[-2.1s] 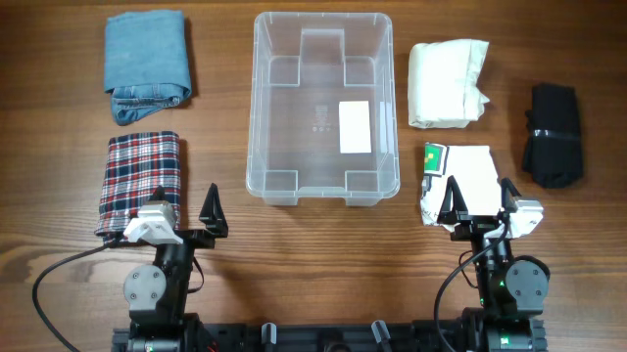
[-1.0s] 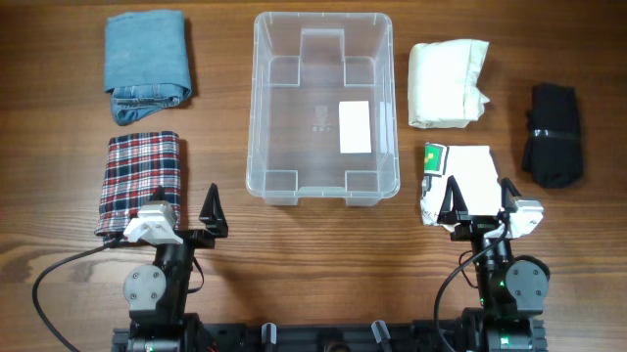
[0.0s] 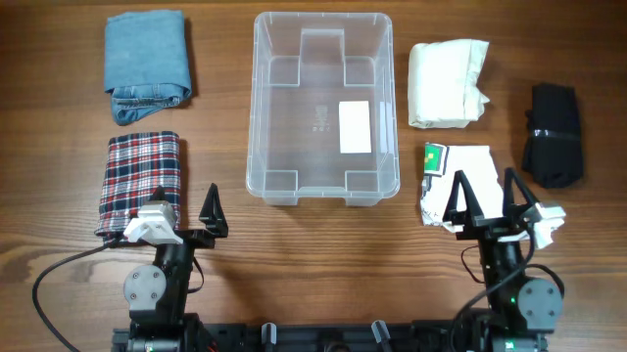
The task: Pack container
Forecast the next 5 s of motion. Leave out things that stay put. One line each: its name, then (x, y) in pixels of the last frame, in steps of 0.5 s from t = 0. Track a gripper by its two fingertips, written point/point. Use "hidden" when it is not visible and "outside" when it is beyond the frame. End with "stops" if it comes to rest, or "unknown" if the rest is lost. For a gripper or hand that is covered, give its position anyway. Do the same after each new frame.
cream folded cloth: (447, 84) (447, 84) (447, 84) (447, 84) (447, 84) (447, 84) (447, 84) (446, 84) (443, 81) (441, 68) (444, 44)
robot's right gripper: (462, 171)/(510, 167) (457, 97)/(513, 95) (473, 77)/(512, 83) (462, 91)/(498, 97) (454, 87)/(486, 92) (451, 89)/(482, 94) (446, 88)/(473, 93) (444, 90)/(469, 95) (452, 85)/(462, 89) (454, 73)/(457, 75) (487, 16)/(490, 19)

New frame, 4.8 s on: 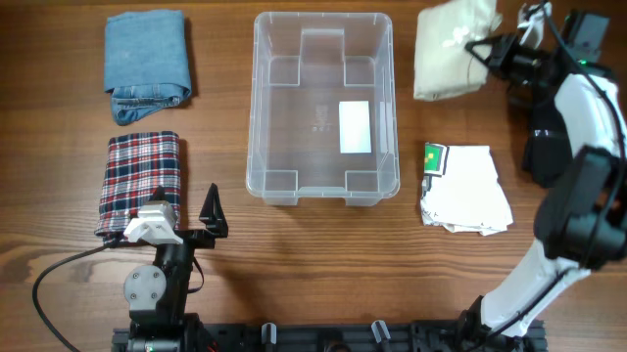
cream folded cloth: (453, 48) (426, 35) (368, 51) (334, 65) (302, 78) (300, 80) (302, 85) (306, 90) stops
robot's right gripper: (471, 41)/(475, 44) (449, 16)/(452, 19) (342, 44)/(347, 47) (309, 74)/(315, 76) (307, 74)/(313, 77) (306, 77)/(312, 80) (298, 78)/(325, 90) (309, 60)/(346, 67) (349, 67)/(349, 67) (347, 82)/(347, 82) (340, 93)/(340, 93)

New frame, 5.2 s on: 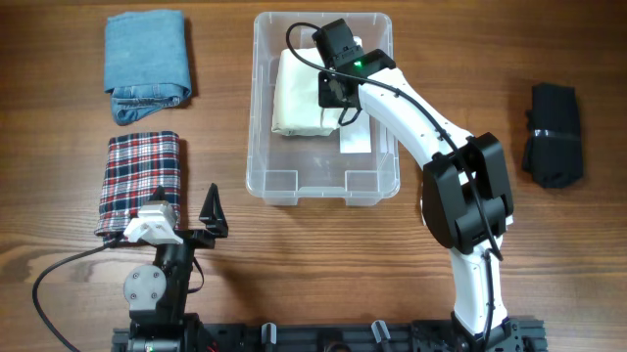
robot's right gripper: (339, 92)/(339, 92) (323, 91)/(324, 91) (328, 85)/(328, 85) (344, 61)/(344, 61) (346, 81)/(346, 81) (336, 87)/(336, 87) (319, 85)/(319, 85) (322, 63)/(355, 59) (493, 55)/(546, 79) (552, 89)/(606, 113) (540, 113)/(594, 126)

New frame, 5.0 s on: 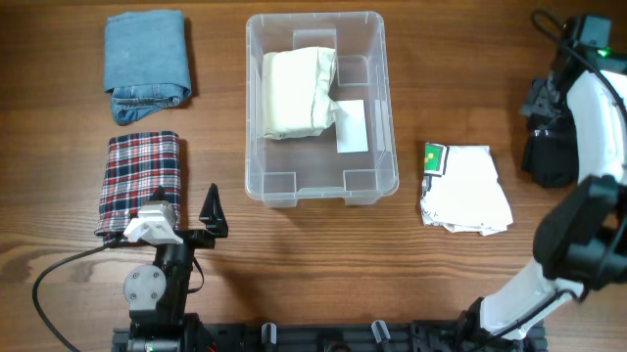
black rolled garment: (555, 136) (555, 136) (555, 136) (555, 136) (552, 135) (550, 133) (548, 132) (494, 76) (360, 69) (343, 78) (347, 75)
robot's right gripper: (540, 113)/(594, 126) (524, 133)/(575, 138) (525, 138)/(576, 140) (530, 129)/(581, 129) (525, 134)/(574, 132) (537, 131)/(559, 131) (535, 119)/(547, 121) (470, 59)/(484, 60) (337, 52)/(350, 51) (328, 74)/(339, 72) (338, 68)/(350, 67)

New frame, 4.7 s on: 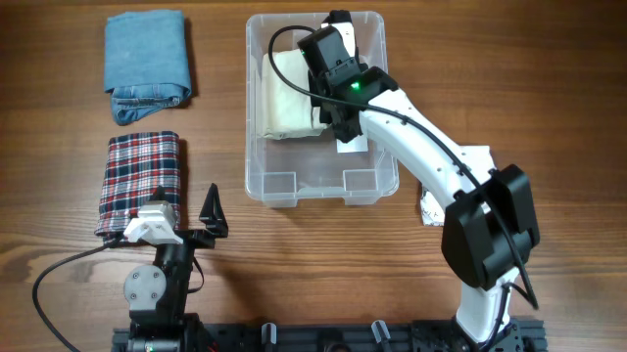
robot's right gripper: (330, 76)/(342, 75) (337, 66)/(351, 65) (337, 65)/(355, 64) (333, 58)/(355, 57) (336, 77)/(344, 77) (329, 91)/(336, 91) (330, 50)/(360, 47) (455, 79)/(500, 94) (509, 113)/(550, 154) (460, 173)/(486, 207) (446, 185)/(454, 197)

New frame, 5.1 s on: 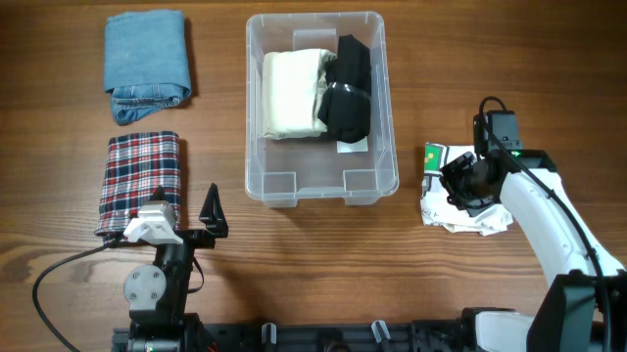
white shirt with green print: (463, 189) (462, 188) (455, 167) (455, 156) (455, 147) (452, 136) (449, 123) stops
robot's right gripper: (446, 186)/(452, 194) (443, 182)/(443, 183) (440, 131)/(443, 135) (494, 97)/(494, 97) (476, 169)/(476, 169) (469, 161)/(469, 161) (458, 129)/(469, 143) (483, 107)/(509, 141) (471, 120)/(488, 152) (451, 118)/(469, 149) (458, 109)/(480, 138)

